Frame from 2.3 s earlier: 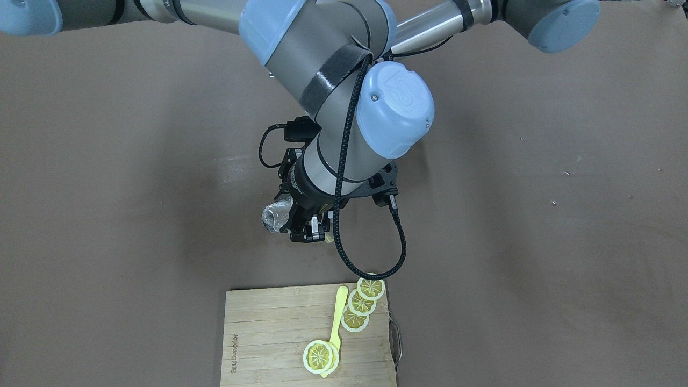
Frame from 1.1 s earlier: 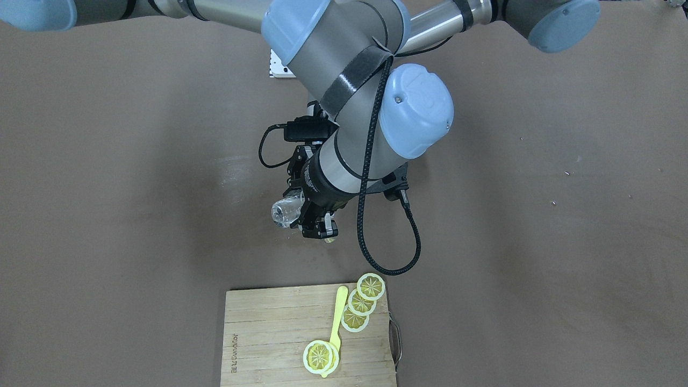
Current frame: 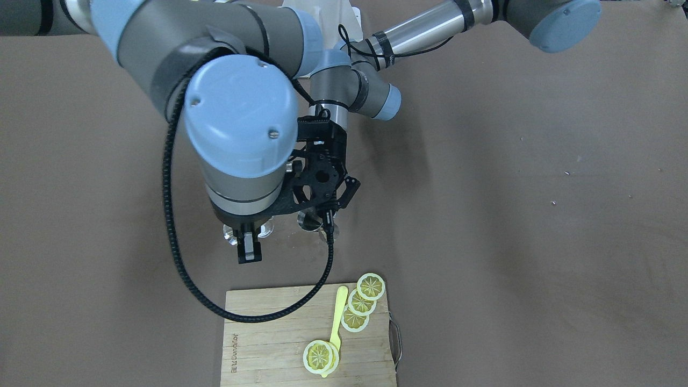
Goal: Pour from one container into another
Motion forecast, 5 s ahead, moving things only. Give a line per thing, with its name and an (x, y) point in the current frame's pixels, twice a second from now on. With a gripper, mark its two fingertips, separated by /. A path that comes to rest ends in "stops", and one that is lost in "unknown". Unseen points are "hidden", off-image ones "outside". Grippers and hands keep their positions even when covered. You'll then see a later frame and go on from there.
small clear glass cup: (248, 227) (192, 228) (141, 226) (118, 217) (107, 205) (97, 194) (88, 183) (87, 185) (91, 194) (95, 202) (99, 203)
steel jigger: (315, 221) (326, 220) (389, 208) (483, 182) (537, 163) (570, 149) (603, 135) (612, 133) (608, 139) (604, 143) (601, 144)
robot's left gripper: (327, 234)/(317, 234) (333, 233)/(323, 232) (390, 225)/(379, 225) (491, 197)/(479, 196) (553, 167)/(543, 167) (603, 149)/(594, 148) (614, 138)/(606, 137) (609, 144)/(601, 143) (605, 148)/(597, 147) (607, 149)/(597, 148) (617, 145)/(586, 144)
robot's right gripper: (245, 213)/(249, 242) (193, 220)/(193, 251) (143, 218)/(140, 247) (124, 208)/(117, 234) (117, 193)/(111, 217) (103, 179)/(98, 199) (90, 175)/(86, 193) (88, 174)/(85, 191) (91, 188)/(90, 206) (97, 195)/(96, 213) (100, 196)/(99, 214)

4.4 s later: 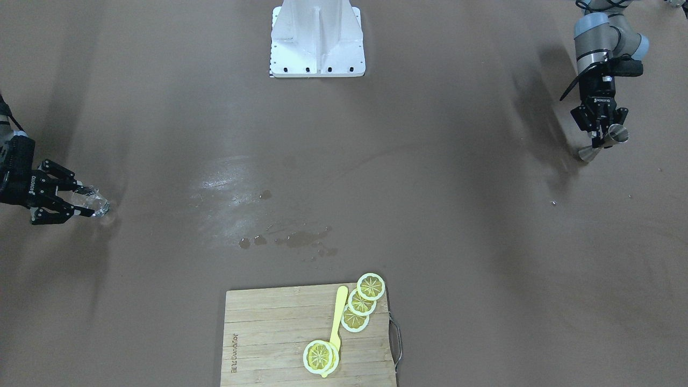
robot's left gripper: (607, 149)/(598, 148) (615, 146)/(588, 145) (626, 141)/(592, 140) (642, 132)/(607, 131) (653, 127)/(616, 128) (665, 131)/(631, 134) (674, 130)/(644, 133) (673, 121)/(639, 120) (665, 107)/(636, 104) (676, 108)/(649, 108) outside
robot's right gripper: (96, 195)/(95, 213) (99, 196)/(98, 214) (102, 196)/(101, 214) (104, 197)/(103, 215) (106, 193)/(105, 217) (104, 187)/(102, 221) (109, 187)/(107, 223) (118, 190)/(114, 227) (107, 214)/(92, 257) (61, 257)/(21, 307) outside

